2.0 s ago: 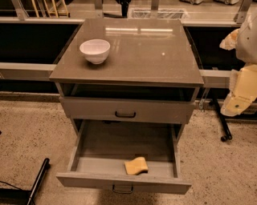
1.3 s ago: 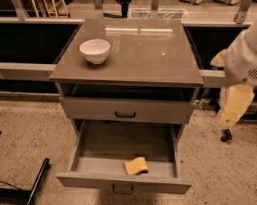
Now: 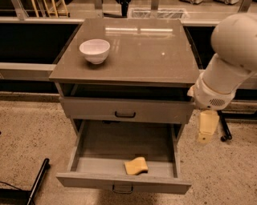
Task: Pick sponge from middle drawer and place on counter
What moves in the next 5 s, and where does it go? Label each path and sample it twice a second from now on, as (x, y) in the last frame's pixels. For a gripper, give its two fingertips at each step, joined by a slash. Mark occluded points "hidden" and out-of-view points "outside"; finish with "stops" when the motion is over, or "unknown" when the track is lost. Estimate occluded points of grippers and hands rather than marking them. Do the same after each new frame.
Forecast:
robot gripper: (188, 94)/(202, 143) (183, 102)/(198, 149) (177, 110)/(193, 155) (170, 112)/(178, 153) (162, 117)/(168, 154) (152, 125)/(159, 157) (142, 133)/(151, 161) (141, 130)/(152, 165) (135, 131)/(149, 168) (132, 138)/(145, 168) (131, 153)/(139, 167)

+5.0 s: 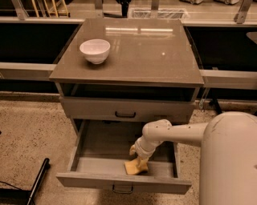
yellow sponge: (136, 166) (139, 168) (141, 171) (140, 172) (138, 171) (139, 169) (143, 163) (150, 154) (157, 141) (166, 111) (177, 88)
robot gripper: (131, 153)/(139, 167) (131, 156)/(143, 172) (129, 155)/(145, 176) (130, 160)/(143, 178) (133, 163)/(141, 176) (135, 161)/(141, 172) (141, 154)/(145, 163) (151, 147)/(154, 156) (158, 134)/(161, 144) (167, 103)/(169, 112) (176, 78)/(178, 88)

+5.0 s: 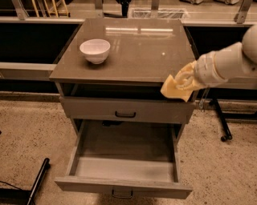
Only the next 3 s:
yellow sponge: (177, 88) (179, 68) (179, 54) (168, 49) (157, 43) (155, 46) (153, 56)
robot gripper: (176, 78)/(178, 88) (177, 57)/(179, 66) (177, 43)/(178, 52) (167, 39)/(168, 47) (157, 34)/(158, 42) (156, 32)/(157, 44) (156, 25)/(157, 49)

